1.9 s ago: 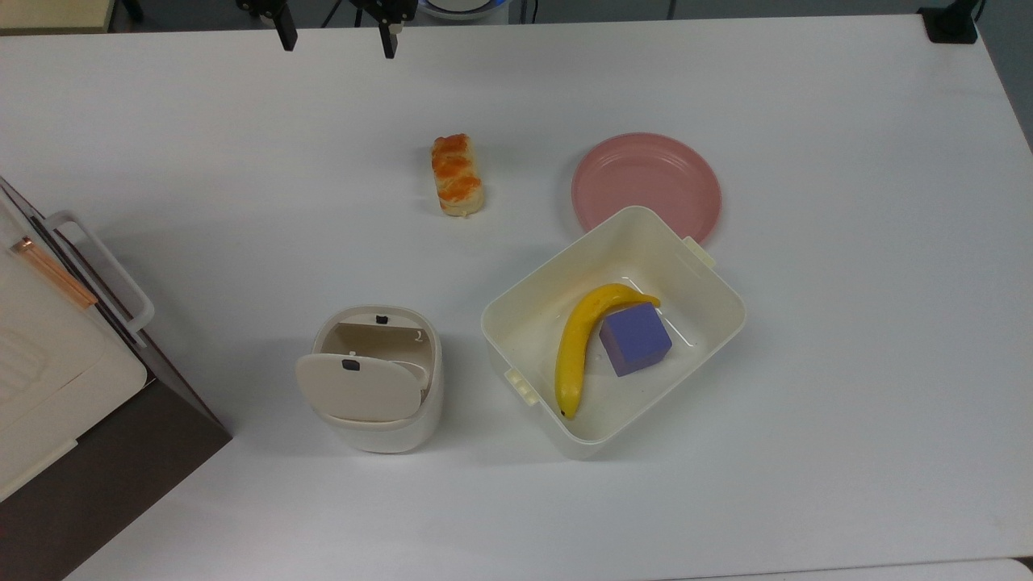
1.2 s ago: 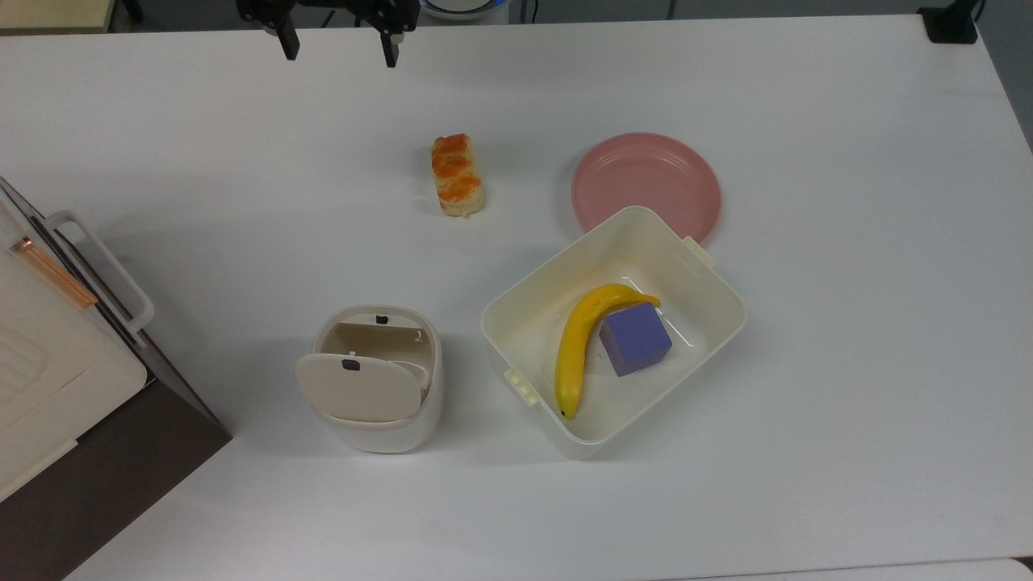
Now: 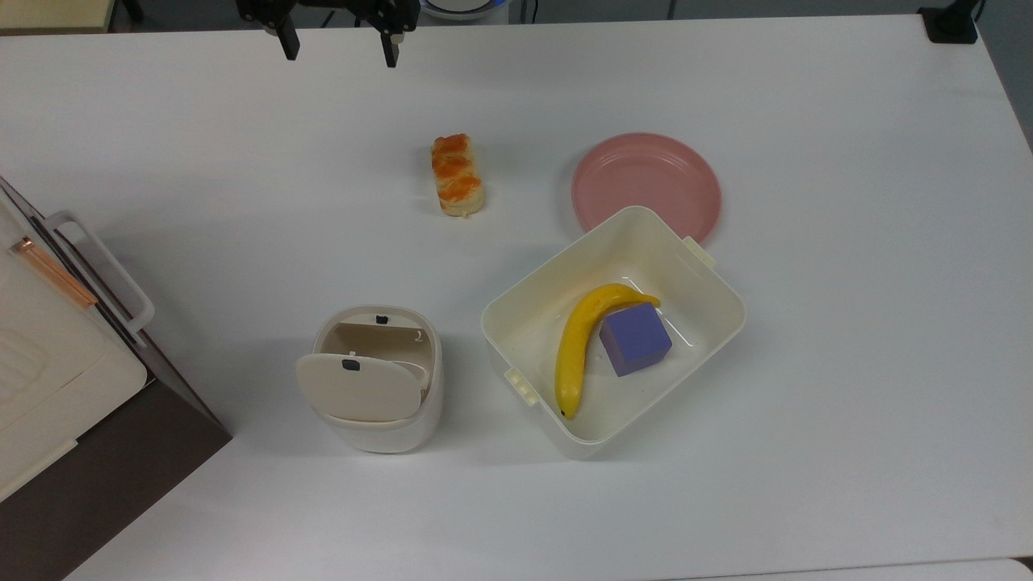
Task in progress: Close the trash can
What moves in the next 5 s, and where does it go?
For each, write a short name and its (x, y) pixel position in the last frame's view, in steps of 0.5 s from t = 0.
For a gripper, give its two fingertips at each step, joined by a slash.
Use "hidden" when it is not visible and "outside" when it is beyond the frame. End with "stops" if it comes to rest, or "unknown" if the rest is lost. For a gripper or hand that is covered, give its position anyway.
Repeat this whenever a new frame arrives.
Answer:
gripper: (301, 56)/(391, 63) (301, 56)/(391, 63) (301, 57)/(391, 62) (301, 57)/(391, 62) (300, 57)/(391, 62) (300, 57)/(391, 62) (300, 57)/(391, 62) (300, 57)/(391, 62) (300, 57)/(391, 62) (301, 57)/(391, 62) (329, 100)/(361, 101)

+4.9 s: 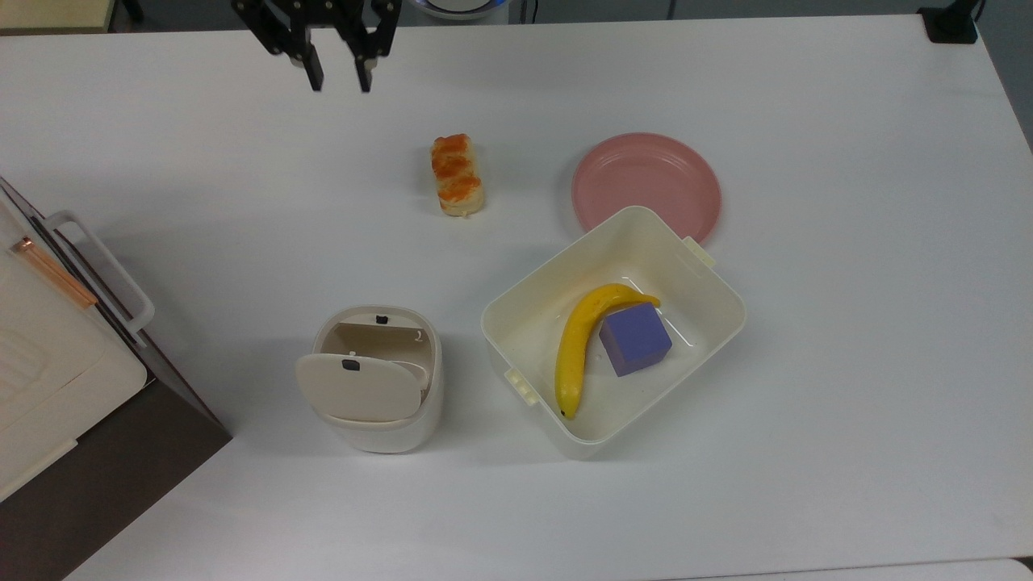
gripper: (323, 88)/(368, 89) (344, 202)/(345, 202) (338, 282)/(339, 283) (359, 350)/(360, 351) (336, 391)/(336, 391) (341, 380)/(342, 380) (361, 330)/(362, 331) (368, 330)/(368, 330) (355, 329)/(356, 329) (348, 324)/(348, 325) (370, 323)/(370, 323)

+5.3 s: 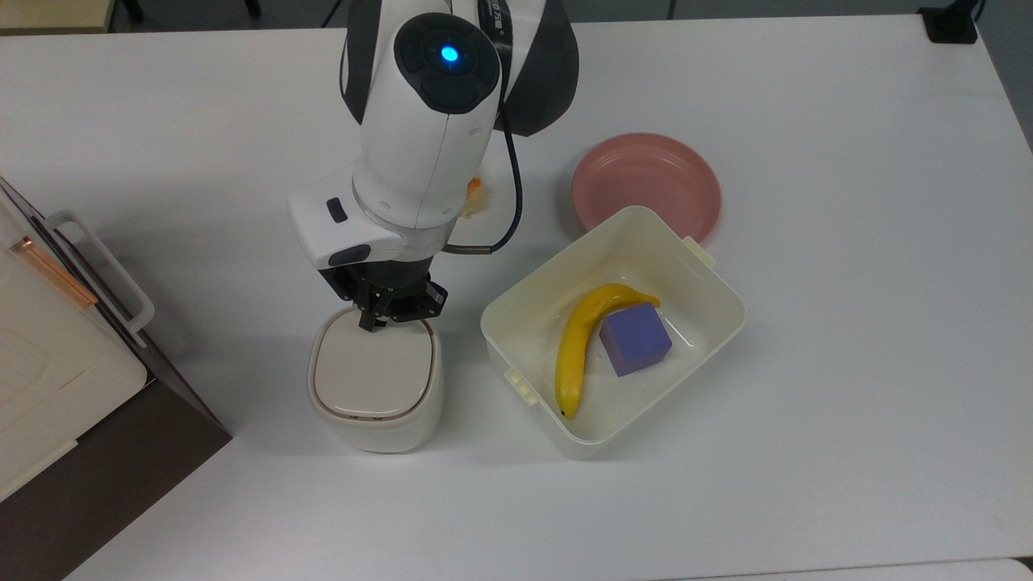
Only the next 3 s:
gripper: (370, 323)/(371, 323) (367, 327)/(368, 327) (341, 303)/(341, 304) (306, 177)/(307, 177) (268, 101)/(317, 106) (256, 59)/(351, 61) (287, 56)/(381, 61)

